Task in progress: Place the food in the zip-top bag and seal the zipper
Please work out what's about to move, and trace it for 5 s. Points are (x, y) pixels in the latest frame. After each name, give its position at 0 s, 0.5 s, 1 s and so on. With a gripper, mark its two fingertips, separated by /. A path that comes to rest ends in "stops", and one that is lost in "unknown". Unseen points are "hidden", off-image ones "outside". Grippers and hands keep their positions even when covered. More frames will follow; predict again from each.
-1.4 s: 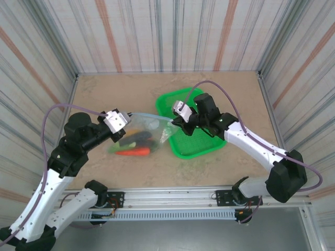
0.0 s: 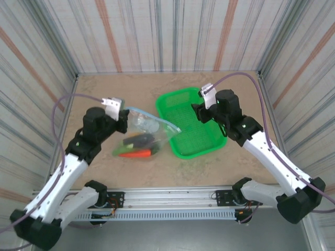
clear zip-top bag filled with toy food: (143, 134) (136, 128) (132, 125) stops
robot's left gripper: (128, 111)/(128, 111) (105, 113)/(110, 110) (90, 106)/(107, 98) (99, 103)/(118, 103) (98, 120)/(115, 119) (104, 118)/(121, 118) stops
robot's right gripper: (193, 105)/(204, 99) (215, 92)/(228, 92) (220, 91)/(240, 94) (223, 99)/(242, 100) (229, 116)/(247, 119) (220, 122)/(236, 122) (222, 113)/(239, 114) stops

